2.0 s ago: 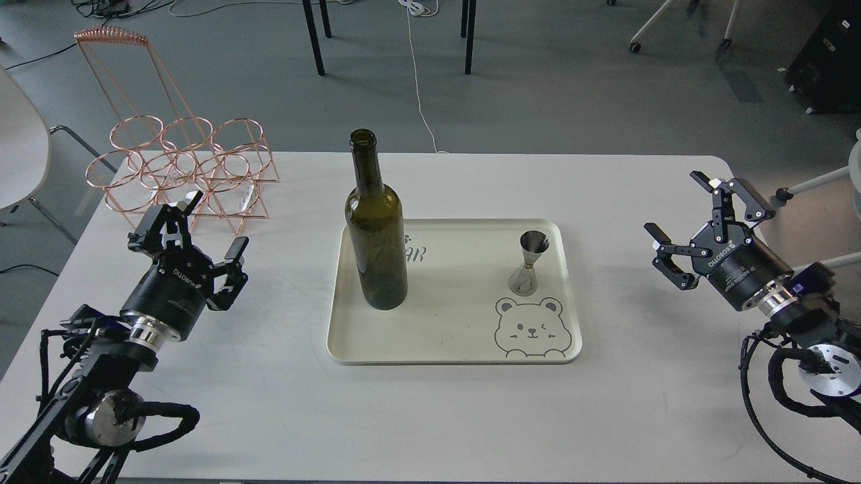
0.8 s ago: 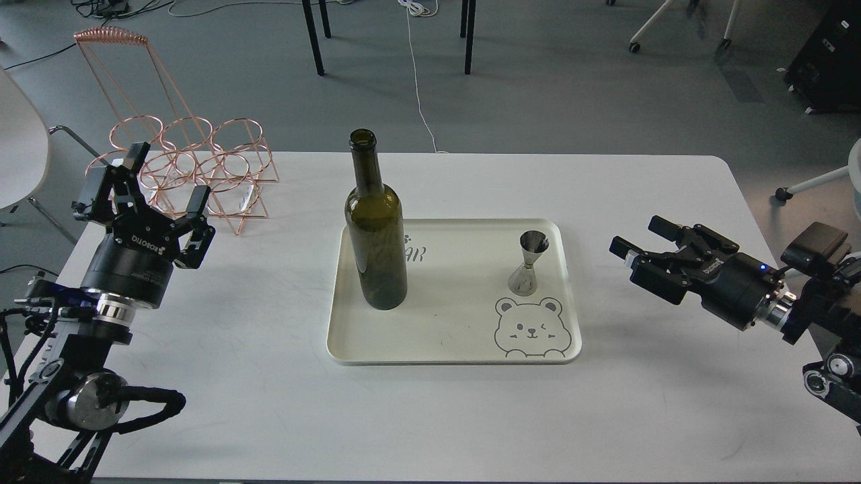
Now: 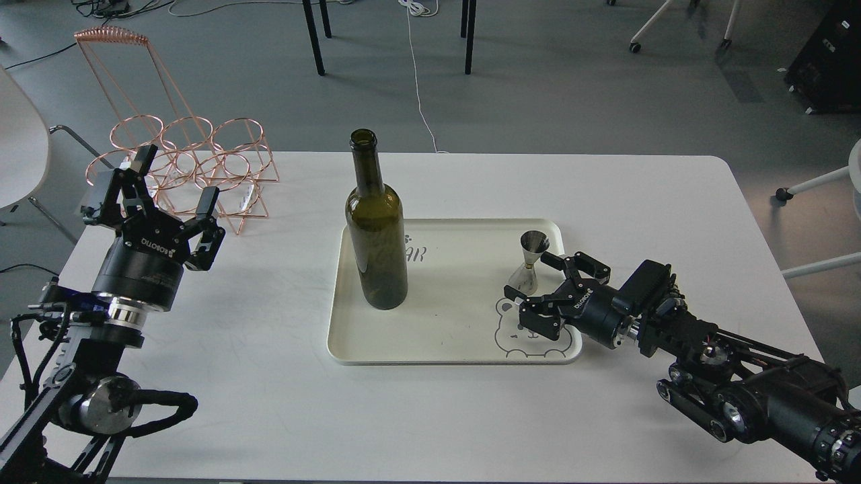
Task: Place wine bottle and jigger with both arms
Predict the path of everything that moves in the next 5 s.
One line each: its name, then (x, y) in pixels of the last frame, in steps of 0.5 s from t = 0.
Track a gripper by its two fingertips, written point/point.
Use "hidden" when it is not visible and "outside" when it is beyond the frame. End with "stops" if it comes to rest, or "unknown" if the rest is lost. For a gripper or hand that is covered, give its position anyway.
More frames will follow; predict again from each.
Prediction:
steel jigger: (529, 263) (538, 257) (551, 249) (608, 212) (704, 224) (644, 237) (631, 238) stops
robot's left gripper: (150, 147)/(210, 185) (151, 150)/(211, 187) (152, 147)/(212, 185) (152, 145)/(213, 183) (157, 143)/(218, 181) (163, 143)/(223, 181) (162, 142)/(223, 181) (164, 143)/(224, 181) (163, 141)/(225, 179) (162, 139)/(224, 177) (156, 121)/(217, 163)
robot's right gripper: (508, 292)/(541, 261) (490, 273)/(507, 258) (511, 256)/(511, 256) (588, 187)/(589, 187) (699, 200)/(700, 200) (627, 216)/(628, 216) (602, 223)/(639, 217) (621, 251)/(662, 242) (648, 275)/(682, 274) (656, 62)/(635, 116) (616, 66)/(573, 122)

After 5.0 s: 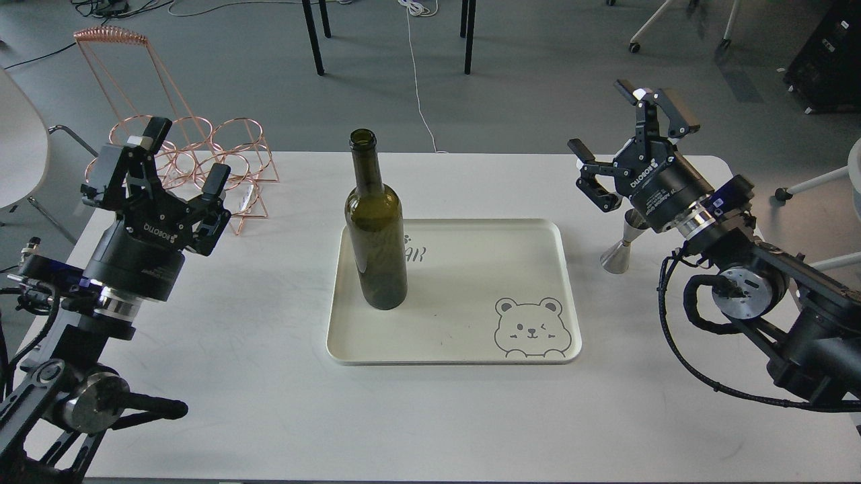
dark green wine bottle: (377, 231) (377, 231) (377, 231) (377, 231) (377, 231) (384, 234) (358, 140) (205, 73) (181, 85) (193, 92) (198, 99)
robot's left gripper: (161, 121)/(219, 163) (233, 122)/(234, 137) (348, 194)/(312, 147) (373, 186)/(337, 142) (400, 171)/(374, 140) (399, 155)/(395, 151) (380, 7)/(376, 1) outside outside outside outside
robot's right gripper: (619, 76)/(574, 130) (601, 126)/(559, 176) (602, 135)/(563, 184) (610, 136)/(571, 185) (618, 137)/(579, 187) (618, 141)/(579, 191) (618, 141)/(580, 191) (612, 148)/(577, 198) (613, 153)/(578, 202) stops

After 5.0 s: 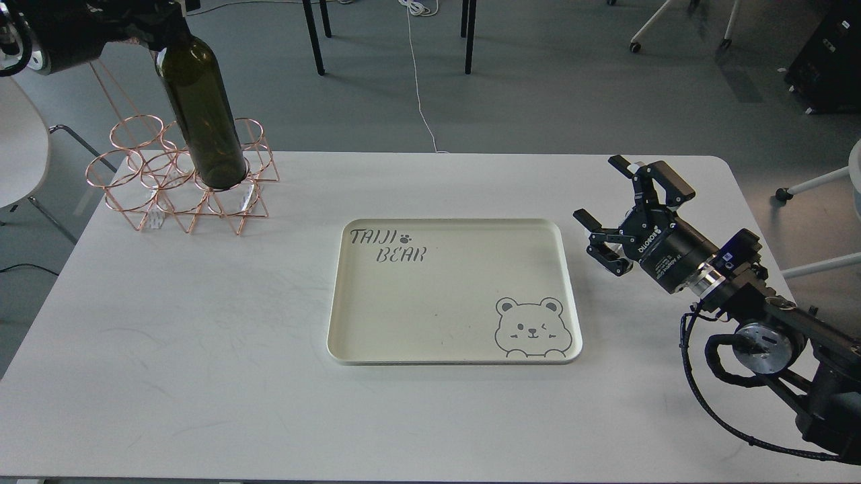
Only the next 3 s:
dark green wine bottle: (198, 98) (202, 111) (204, 129) (209, 144) (212, 152) stops
robot's left gripper: outside (195, 13)/(189, 10) (187, 38)/(179, 35) (197, 57)/(186, 53) (212, 74)/(174, 61) (209, 41)/(158, 25) outside
robot's right gripper: (614, 157)/(579, 207) (614, 162)/(579, 211) (615, 167)/(580, 216) (613, 171)/(579, 220) (613, 172)/(579, 221) (616, 171)/(582, 220) (631, 143)/(588, 190)

